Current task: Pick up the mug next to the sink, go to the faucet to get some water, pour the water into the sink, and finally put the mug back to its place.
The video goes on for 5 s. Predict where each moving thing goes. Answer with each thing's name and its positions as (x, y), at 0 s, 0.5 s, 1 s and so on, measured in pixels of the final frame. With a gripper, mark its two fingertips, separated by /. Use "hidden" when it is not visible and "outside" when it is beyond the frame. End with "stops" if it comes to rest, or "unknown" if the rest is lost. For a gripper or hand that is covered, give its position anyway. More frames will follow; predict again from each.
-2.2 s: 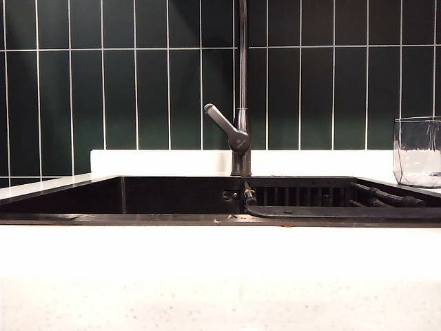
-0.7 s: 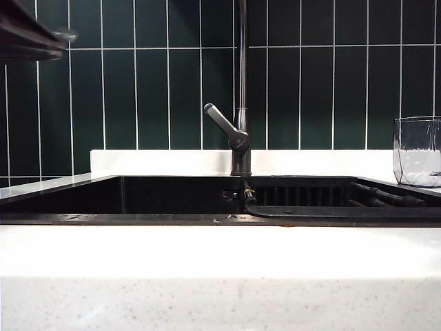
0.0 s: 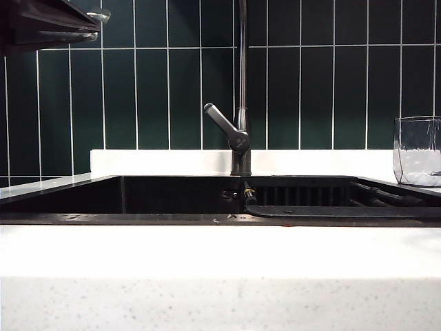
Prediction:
robot's left gripper: (94, 28)/(97, 22) (116, 22)/(119, 17) (133, 33)/(136, 28) (152, 44)/(154, 39) (157, 42)/(160, 37) (158, 41)/(160, 37) (158, 41)/(160, 37) (158, 43)/(160, 38) (158, 43)/(160, 38) (158, 43)/(160, 39) (158, 47)/(160, 43)
robot's right gripper: outside outside outside outside outside outside outside outside outside (440, 145)/outside (437, 144)/(438, 145)

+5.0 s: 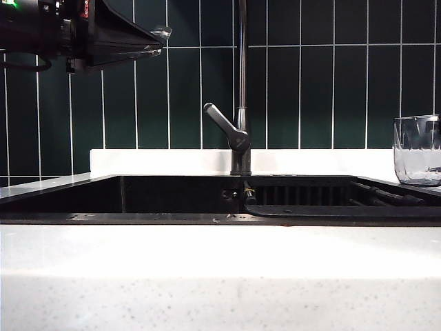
clear faceted mug: (421, 150) (413, 132) (407, 117) (365, 103) (326, 92) (298, 75) (277, 61) (253, 50) (238, 37) (234, 28) (230, 23)
robot's left gripper: (158, 47)/(160, 43) (158, 48)/(160, 44) (159, 55)/(162, 51) (159, 56)/(162, 52) (159, 56)/(161, 52) (158, 57)/(161, 54) (157, 59)/(160, 56) (157, 62)/(160, 59) (159, 67)/(161, 64) (159, 69)/(162, 66) (170, 85)/(173, 83)
robot's right gripper: (436, 144)/(438, 144) (429, 124)/(431, 124) (427, 114)/(429, 114) (373, 99)/(374, 99) (336, 94)/(338, 94) (307, 71)/(309, 71) (288, 69)/(289, 69) (269, 61)/(270, 62) (251, 52)/(252, 53) (244, 30)/(245, 31) (241, 35)/(242, 36)

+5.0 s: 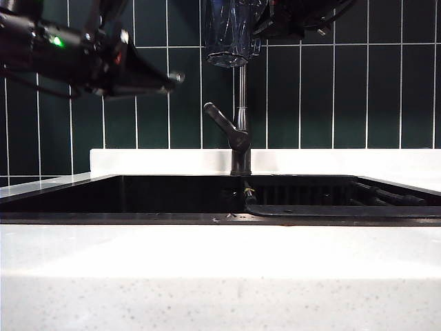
clear faceted mug: (230, 23) (228, 17) (228, 17) (228, 17) (228, 17) (227, 15) (226, 11) (225, 6) (225, 7) (226, 9) (226, 11)
robot's left gripper: (170, 85)/(173, 84) (184, 93)/(187, 92) (188, 114)/(190, 113) (191, 113)/(193, 113) (197, 121)/(199, 121) (201, 121)/(202, 121) (199, 118)/(204, 117) (207, 113)/(210, 112) (221, 113)/(221, 113) (221, 113)/(221, 113) (226, 113)/(226, 113)
robot's right gripper: (241, 35)/(242, 36) (241, 28)/(242, 28) (241, 28)/(242, 28) (241, 28)/(242, 29) (240, 27)/(241, 28) (239, 27)/(240, 27) (238, 8)/(239, 9) (238, 14)/(239, 15) (238, 15)/(239, 16) (238, 16)/(239, 17) (238, 21)/(239, 21)

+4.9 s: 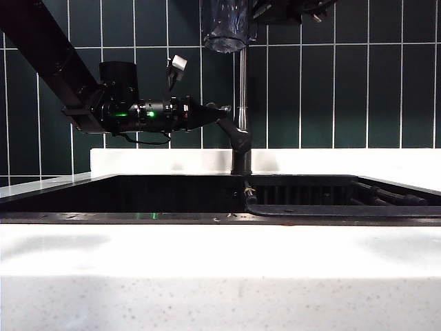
robot's left gripper: (225, 113)/(225, 113) (227, 113)/(227, 112) (227, 113)/(227, 112) (227, 112)/(228, 112) (227, 112)/(228, 112) (227, 112)/(228, 112) (227, 112)/(228, 112) (227, 112)/(228, 111) (225, 110)/(226, 110) (222, 113)/(222, 113) (200, 125)/(208, 118)

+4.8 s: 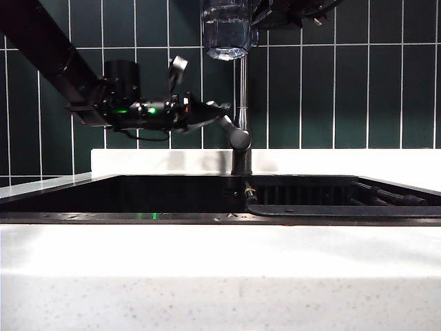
clear faceted mug: (227, 17) (229, 20) (231, 28) (242, 31) (275, 38) (292, 47) (314, 63) (340, 82) (359, 82) (368, 81) (376, 70)
robot's left gripper: (218, 117)/(220, 115) (170, 139)/(178, 130) (168, 113)/(174, 110) (136, 81)/(145, 78) (127, 52)/(137, 47) (134, 14)/(140, 6) outside outside outside outside outside
robot's right gripper: (238, 25)/(239, 26) (239, 28)/(240, 29) (237, 36)/(238, 37) (241, 45)/(242, 45) (280, 42)/(282, 43) (295, 42)/(297, 42) (314, 60)/(315, 59) (335, 67)/(336, 66) (350, 65)/(350, 64) (345, 64)/(346, 63) (346, 55)/(346, 54)

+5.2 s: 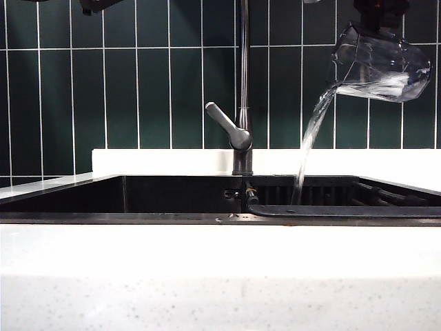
clear faceted mug: (380, 64) (388, 67) (393, 54) (372, 51) (327, 53) (316, 44) (340, 54) (385, 82) (405, 108) (406, 134) (404, 133)
robot's right gripper: (346, 47)/(346, 46) (349, 51)/(348, 50) (345, 40)/(345, 39) (344, 33)/(343, 31) (309, 32)/(310, 31) (321, 33)/(322, 33) (358, 55)/(360, 55) (416, 75)/(417, 75) (428, 107)/(430, 107) (426, 130)/(428, 130) (422, 124)/(424, 124)

